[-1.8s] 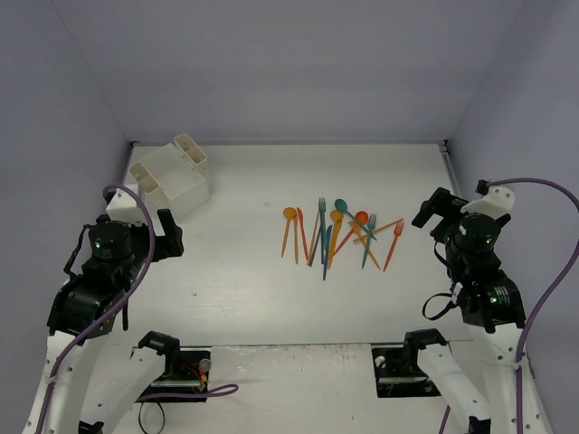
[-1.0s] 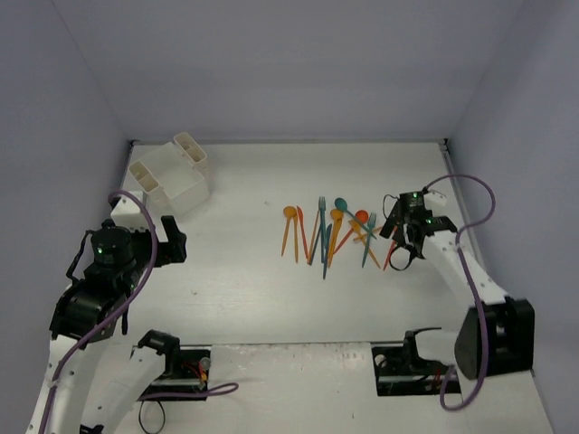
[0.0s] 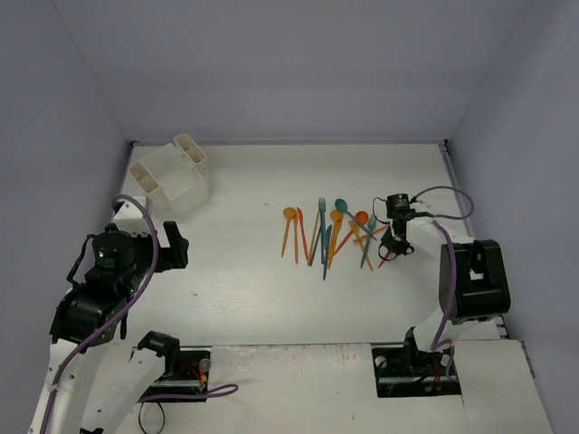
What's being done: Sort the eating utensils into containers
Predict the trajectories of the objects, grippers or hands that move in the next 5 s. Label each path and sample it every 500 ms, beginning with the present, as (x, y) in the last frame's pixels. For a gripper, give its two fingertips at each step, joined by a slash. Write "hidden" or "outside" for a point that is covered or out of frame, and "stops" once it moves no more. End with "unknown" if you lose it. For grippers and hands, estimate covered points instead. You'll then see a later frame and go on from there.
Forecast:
red-orange plastic fork: (393, 245) (356, 220) (321, 201) (293, 209) (284, 210) (253, 200) (223, 190) (180, 173) (147, 159) hidden hidden
robot's left gripper: (155, 240)/(187, 239) (174, 224)/(204, 225) (234, 198)/(258, 197) (264, 186)/(283, 187) (267, 185)/(283, 187) (279, 185)/(280, 185) (256, 175)/(256, 175) (155, 147)/(155, 147) (119, 131)/(119, 131) (98, 126)/(98, 126) (108, 137)/(108, 137)
robot's right gripper: (392, 251)/(392, 251) (390, 235)/(391, 235) (322, 211)/(322, 211) (294, 218)/(294, 218) (289, 221)/(289, 221) (285, 223)/(285, 223) (272, 229)/(298, 216) (303, 227)/(333, 215) (317, 231)/(349, 220) stops

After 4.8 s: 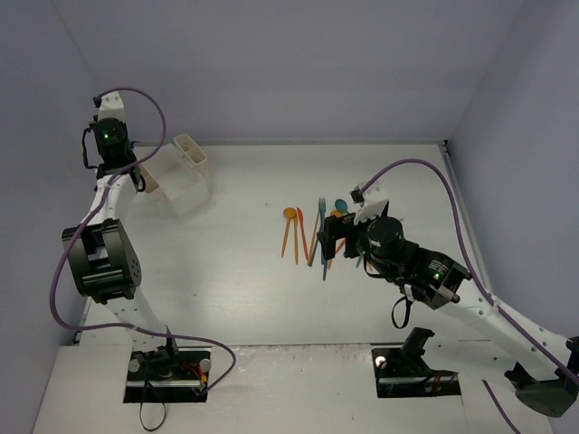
teal plastic fork: (365, 240) (365, 240) (365, 240) (365, 240) (365, 240) (365, 240) (349, 231) (331, 222) (312, 216) (306, 222) (302, 228)
robot's left gripper: (105, 132)/(105, 132) (108, 145)/(110, 144) (102, 150)/(126, 144) (91, 128)/(123, 119) (187, 196)/(216, 198) (205, 225)/(231, 227) (207, 226)/(232, 228) (214, 214)/(239, 216) (268, 194)/(293, 201) (287, 194)/(303, 199) (295, 195)/(295, 195)
robot's right gripper: (319, 232)/(352, 222) (320, 231)/(352, 221) (329, 225)/(361, 219) (352, 219)/(379, 222) (360, 238)/(376, 243) (365, 242)/(374, 245) (367, 241)/(370, 242) (363, 223)/(363, 224) (311, 220)/(311, 220) (300, 229)/(300, 228) (298, 228)/(299, 227)

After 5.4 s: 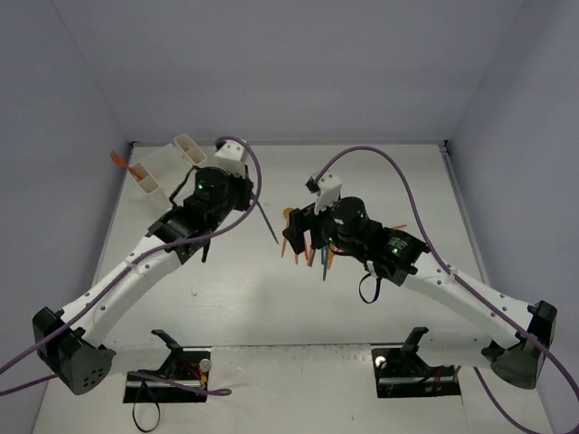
teal plastic fork: (262, 212) (151, 167) hidden (127, 164) (127, 165) hidden (128, 165) stops
yellow-orange plastic fork: hidden (361, 244) (361, 244) (361, 244) (361, 244) (361, 244) (361, 244) (361, 244) (350, 241) (331, 229) (311, 217)
red-orange plastic spoon: hidden (352, 231) (352, 231) (352, 231) (352, 231) (352, 231) (352, 231) (352, 231) (356, 230) (363, 226) (371, 223)
robot's left gripper: (250, 182)/(250, 182) (120, 140)/(120, 140) (101, 126)/(101, 126) (111, 139)/(112, 139) (104, 143)/(122, 140) (135, 129)/(166, 125) (204, 228)/(228, 227) (207, 234)/(231, 234) (206, 236)/(230, 236) (206, 236)/(230, 236) (217, 227)/(240, 227)
robot's right gripper: (286, 231)/(308, 218) (302, 225)/(327, 212) (314, 216)/(339, 207) (312, 219)/(337, 209) (312, 221)/(336, 211) (320, 229)/(336, 228) (343, 234)/(353, 235) (354, 250)/(364, 252) (358, 252)/(366, 253) (352, 252)/(353, 252) (319, 229)/(319, 229)

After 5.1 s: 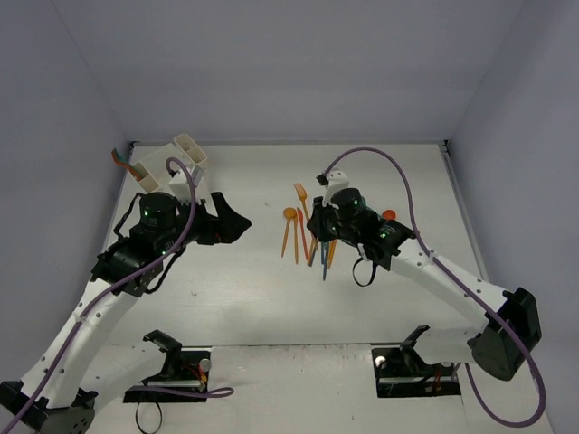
yellow-orange plastic fork: (308, 215) (286, 218) (282, 222) (277, 217) (247, 201) (159, 165) (128, 152) (125, 160) (122, 155) (120, 147) (130, 156)
robot's left gripper: (226, 221)/(248, 221) (258, 205)/(278, 205) (268, 196)/(277, 195) (277, 191)/(277, 191) (247, 176)/(247, 176) (138, 130)/(138, 130) (110, 121)/(110, 121) (114, 139)/(114, 139) (101, 119)/(101, 119) (107, 118)/(107, 118) (119, 130)/(119, 130)
robot's right gripper: (310, 225)/(310, 225) (286, 231)/(286, 231) (285, 233)/(285, 232) (284, 232)/(285, 231) (280, 234)/(297, 223) (300, 224)/(322, 213) (314, 217)/(337, 208) stops

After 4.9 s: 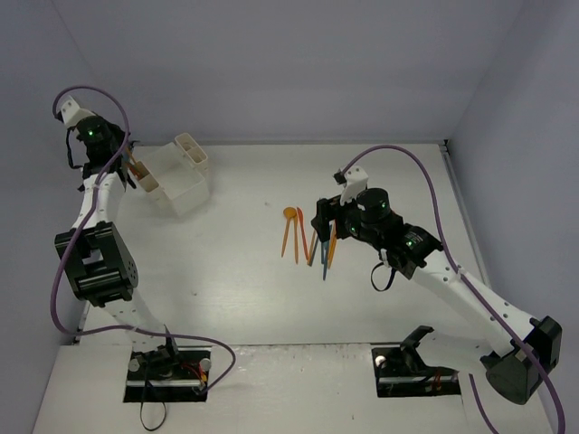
teal plastic fork: (322, 229) (322, 229) (322, 229) (322, 229) (322, 229) (322, 229) (322, 229) (322, 228) (323, 225) (325, 206) (290, 199)
robot's left gripper: (116, 126)/(116, 126) (124, 143)/(125, 142) (113, 138)/(122, 128) (136, 141)/(157, 132) (188, 227)/(209, 224) (192, 236)/(212, 234) (193, 236)/(214, 235) (193, 237)/(214, 235) (194, 237)/(214, 235) (203, 223)/(222, 221) (248, 191)/(265, 191)
robot's right gripper: (315, 221)/(337, 212) (316, 224)/(338, 214) (317, 224)/(340, 215) (322, 231)/(339, 229) (324, 228)/(328, 228) (328, 233)/(329, 233) (326, 230)/(329, 230) (325, 231)/(328, 230) (326, 229)/(326, 229) (329, 208)/(329, 208) (294, 213)/(295, 213)

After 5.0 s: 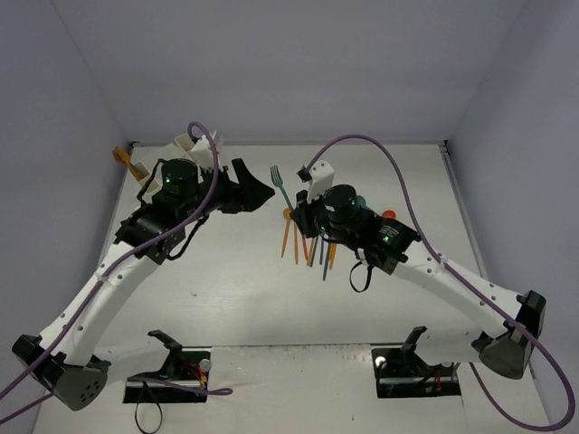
teal plastic fork: (288, 199) (288, 206) (282, 205) (234, 184) (156, 151) (132, 151) (131, 154) (132, 160) (135, 166) stops
robot's left gripper: (252, 190)/(270, 189) (272, 179)/(283, 180) (279, 178)/(279, 178) (231, 157)/(231, 157) (128, 113)/(128, 113) (115, 125)/(115, 125) (110, 120)/(110, 120) (115, 138)/(120, 137) (100, 134)/(125, 130) (164, 163)/(192, 161) (189, 229)/(215, 228)
robot's right gripper: (293, 213)/(293, 213) (292, 221)/(292, 221) (292, 222)/(294, 221) (284, 227)/(301, 216) (294, 221)/(311, 211) (302, 219)/(320, 210) (304, 221)/(321, 213) (304, 222)/(321, 213) (317, 215)/(335, 211) (360, 220)/(374, 224) (363, 230)/(376, 235)

